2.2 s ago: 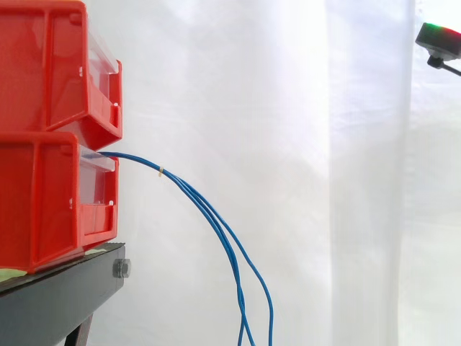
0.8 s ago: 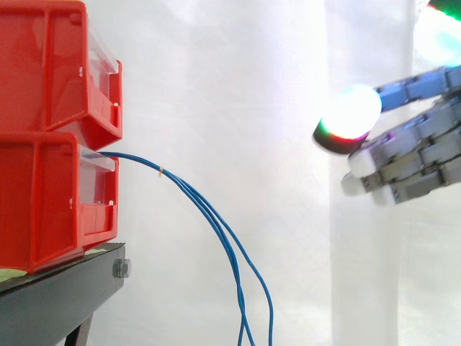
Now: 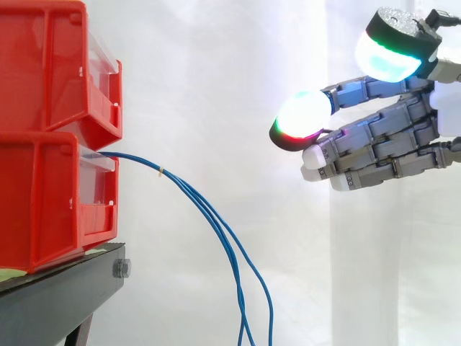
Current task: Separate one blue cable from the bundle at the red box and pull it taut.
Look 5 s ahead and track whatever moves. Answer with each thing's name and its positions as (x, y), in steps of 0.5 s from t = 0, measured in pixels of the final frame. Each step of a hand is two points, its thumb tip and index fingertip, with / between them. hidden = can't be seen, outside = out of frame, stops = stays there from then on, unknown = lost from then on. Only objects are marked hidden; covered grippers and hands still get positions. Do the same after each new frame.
blue cable: (220, 218) (220, 218) (220, 218) (217, 218) (214, 219) (214, 219) (214, 219) (214, 219) (216, 218) (222, 215) (232, 206)
blue cable: (214, 221) (214, 221) (214, 221) (212, 221) (210, 221) (209, 221) (210, 221) (210, 221) (212, 220) (218, 216) (229, 208)
blue cable with yellow band: (210, 221) (210, 221) (210, 221) (208, 221) (206, 221) (205, 222) (206, 221) (206, 221) (209, 220) (214, 215) (224, 203)
five-fingered robot hand: (380, 63)/(300, 113) (358, 91)/(276, 140) (333, 125)/(246, 174) (314, 127)/(224, 183) (294, 128)/(203, 191) (248, 178)/(156, 248) (234, 179)/(143, 252) (238, 165)/(146, 238) (239, 155)/(153, 223) (235, 148)/(159, 206) (221, 147)/(161, 187)

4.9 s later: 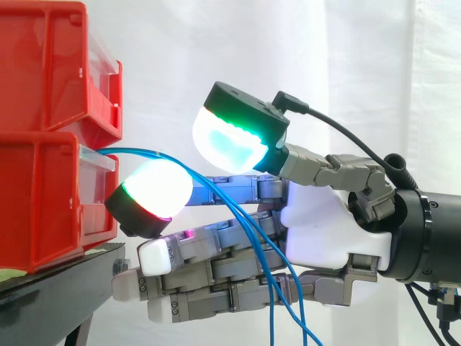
blue cable: (233, 205) (227, 210) (223, 213) (220, 216) (219, 217) (218, 217) (218, 217) (220, 215) (224, 212) (227, 210) (229, 208)
blue cable: (230, 207) (223, 211) (219, 214) (215, 218) (214, 218) (214, 218) (214, 218) (216, 217) (219, 214) (222, 211) (225, 210)
blue cable with yellow band: (225, 201) (220, 208) (216, 212) (212, 216) (211, 217) (210, 218) (210, 218) (212, 216) (216, 212) (218, 209) (221, 207)
five-fingered robot hand: (220, 149)/(160, 185) (224, 139)/(164, 195) (223, 148)/(160, 211) (223, 157)/(157, 227) (225, 154)/(159, 223) (229, 148)/(162, 214) (233, 147)/(166, 211) (234, 145)/(169, 207) (233, 142)/(170, 203) (231, 143)/(171, 200) (228, 150)/(173, 199)

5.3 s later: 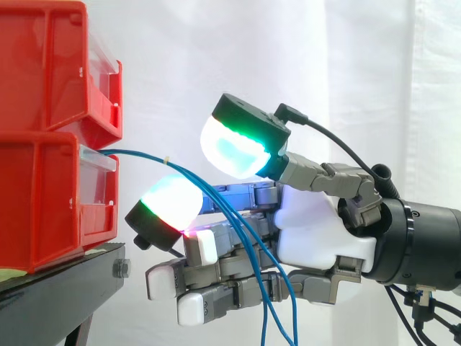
blue cable: (230, 208) (233, 205) (231, 206) (232, 206) (234, 205) (235, 204) (237, 202) (238, 200) (243, 191) (250, 190) (253, 188)
blue cable: (226, 209) (228, 207) (227, 208) (227, 207) (228, 206) (230, 205) (233, 203) (235, 200) (238, 192) (254, 195) (251, 188)
blue cable with yellow band: (222, 205) (224, 204) (223, 205) (224, 204) (225, 204) (226, 203) (229, 198) (231, 194) (235, 189) (246, 187) (249, 187)
five-fingered robot hand: (226, 154)/(174, 198) (223, 161)/(176, 196) (224, 164)/(175, 197) (226, 166)/(176, 197) (228, 168)/(177, 197) (233, 167)/(179, 196) (230, 166)/(187, 192) (229, 167)/(193, 189) (241, 165)/(202, 182) (251, 164)/(207, 182) (242, 156)/(209, 181)

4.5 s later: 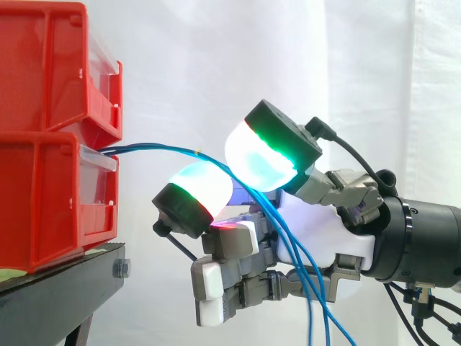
blue cable: (250, 190) (253, 188) (252, 188) (251, 188) (250, 190) (243, 192) (235, 201) stops
blue cable: (254, 195) (251, 188) (252, 191) (252, 192) (251, 193) (244, 196) (230, 200) (227, 203) (223, 207) (220, 210) (219, 210)
blue cable with yellow band: (246, 187) (249, 187) (240, 195) (229, 206) (218, 219) (214, 222) (204, 229) stops
five-fingered robot hand: (251, 164)/(207, 182) (242, 156)/(209, 181) (253, 178)/(209, 181) (247, 168)/(208, 181) (228, 137)/(206, 182) (226, 157)/(207, 189) (233, 177)/(209, 206) (234, 164)/(207, 205) (236, 152)/(206, 205) (237, 139)/(204, 204) (239, 138)/(197, 195)

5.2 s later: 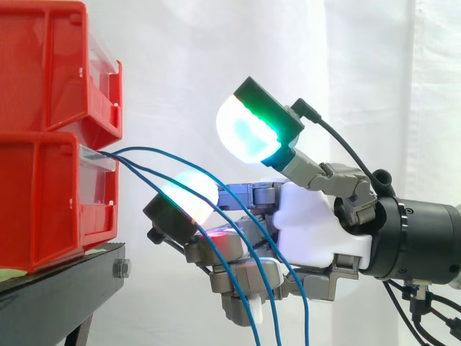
blue cable: (238, 200) (238, 201) (238, 200) (239, 198) (245, 194) (251, 189) (253, 187) (248, 190) (248, 190) (252, 191) (251, 192)
blue cable: (218, 210) (215, 213) (215, 212) (215, 213) (213, 213) (211, 213) (209, 214) stops
blue cable with yellow band: (200, 228) (198, 230) (198, 230) (201, 229) (191, 232) (177, 237) (169, 240) stops
five-fingered robot hand: (239, 137)/(194, 192) (238, 134)/(192, 194) (237, 133)/(191, 191) (238, 130)/(189, 186) (237, 126)/(188, 180) (236, 121)/(188, 175) (235, 118)/(188, 173) (235, 119)/(189, 176) (234, 121)/(190, 177) stops

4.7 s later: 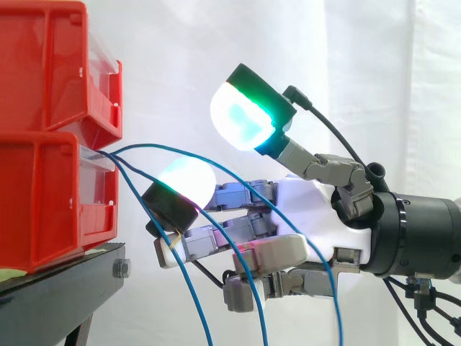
blue cable: (256, 192) (249, 191) (244, 194) (240, 196) (238, 195) (233, 198) (239, 195) (246, 191) (245, 191) (246, 188) (250, 183)
five-fingered robot hand: (233, 124)/(191, 179) (233, 124)/(192, 178) (232, 130)/(194, 184) (230, 134)/(195, 186) (228, 134)/(198, 185) (227, 148)/(193, 209) (225, 140)/(194, 199) (224, 132)/(195, 189) (217, 147)/(195, 195) (215, 148)/(194, 192) (214, 140)/(191, 181)

